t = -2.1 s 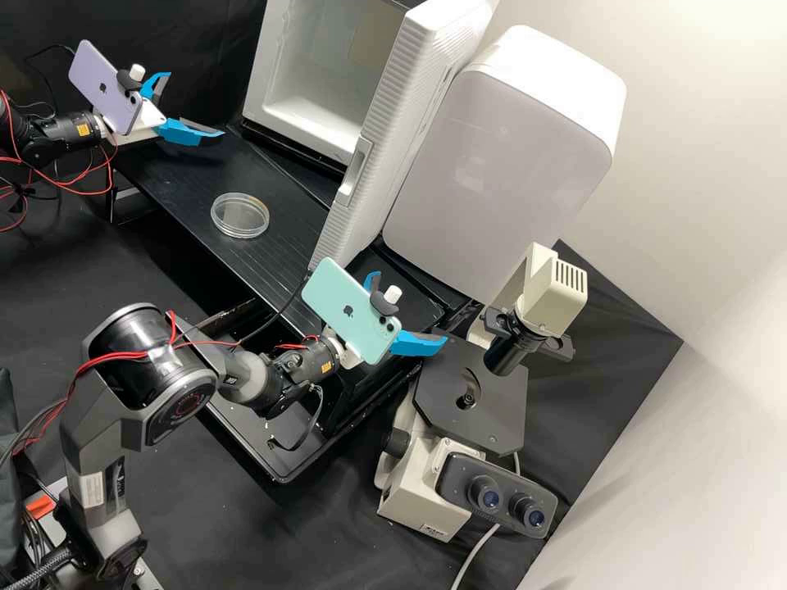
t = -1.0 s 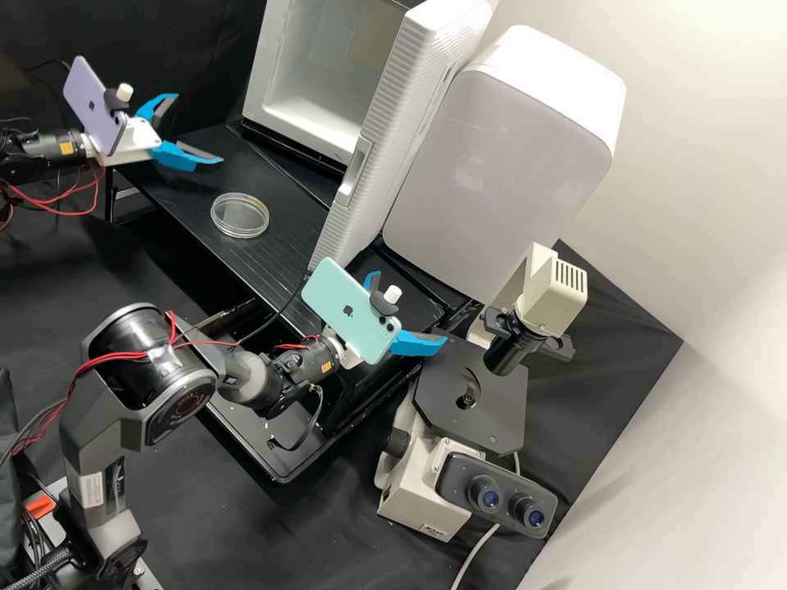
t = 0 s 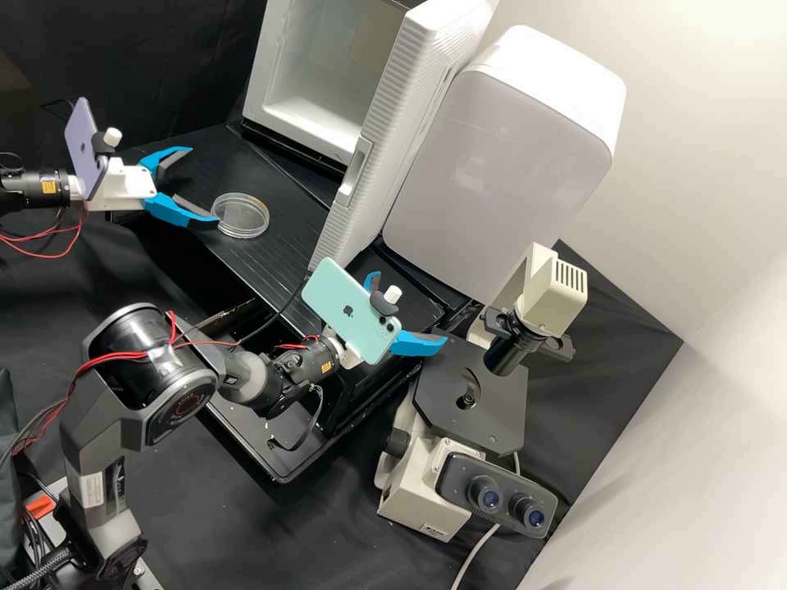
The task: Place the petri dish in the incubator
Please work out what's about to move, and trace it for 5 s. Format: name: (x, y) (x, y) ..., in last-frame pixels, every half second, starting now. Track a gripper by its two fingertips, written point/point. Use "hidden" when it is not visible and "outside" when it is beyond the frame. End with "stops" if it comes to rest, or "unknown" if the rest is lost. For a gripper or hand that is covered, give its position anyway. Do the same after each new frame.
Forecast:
left gripper: (193, 149)/(220, 219) (208, 163)/(235, 229) (222, 176)/(249, 239) (228, 181)/(255, 244) (231, 181)/(257, 245) (234, 181)/(260, 246) (237, 182)/(262, 247) (236, 181)/(260, 246) stops

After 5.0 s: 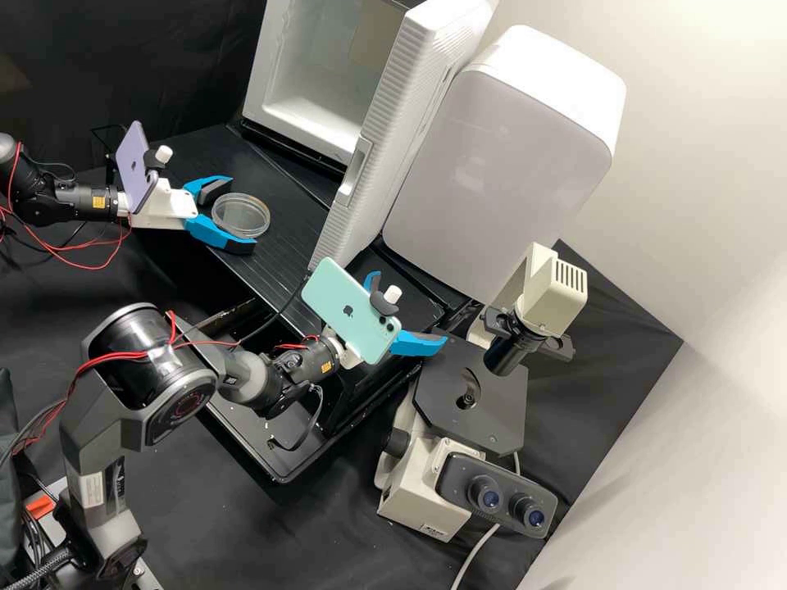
clear petri dish: (241, 216) (241, 214) (242, 210) (241, 209) (238, 197) (239, 167) (262, 146) (298, 129) (321, 126) (331, 129) (334, 128)
left gripper: (232, 178)/(257, 242) (236, 182)/(258, 235) (239, 183)/(258, 228) (238, 182)/(257, 226) (235, 169)/(255, 214) (236, 138)/(256, 185) (256, 118)/(281, 164) (288, 104)/(322, 145) (309, 103)/(348, 142) (317, 107)/(359, 143) (320, 107)/(364, 141)

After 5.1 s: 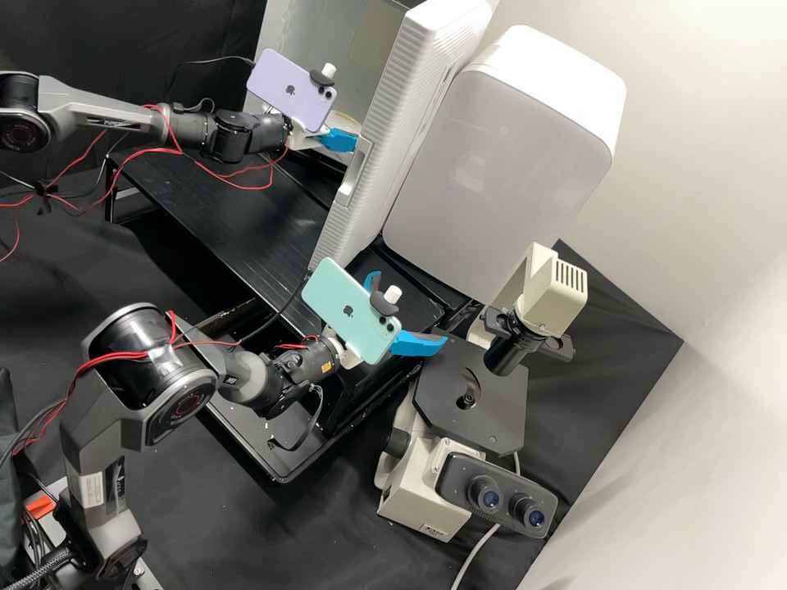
clear petri dish: (334, 128) (332, 111) (329, 120) (331, 127) stops
left gripper: (321, 107)/(365, 140) (318, 91)/(364, 116) (315, 99)/(358, 124) (318, 107)/(361, 132) (316, 109)/(363, 138) (312, 108)/(366, 143) (303, 106)/(361, 147) (289, 110)/(344, 165) (282, 120)/(338, 183) (307, 131)/(346, 197) (314, 141)/(352, 203)

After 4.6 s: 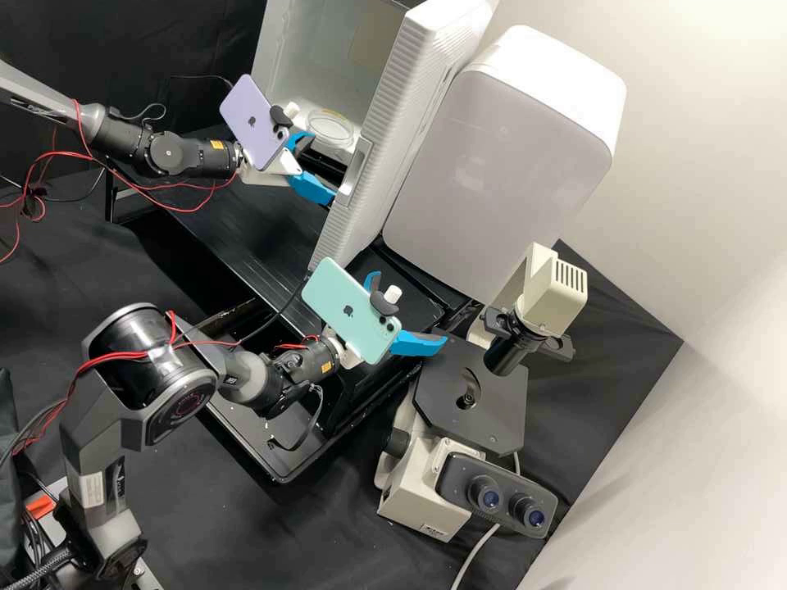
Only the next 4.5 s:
left gripper: (312, 134)/(348, 200) (314, 143)/(353, 203) (319, 141)/(357, 201) (324, 136)/(361, 195) (326, 133)/(364, 189) (327, 126)/(365, 181) (328, 123)/(366, 174) (328, 123)/(367, 172) (328, 123)/(368, 171) (314, 129)/(352, 191)

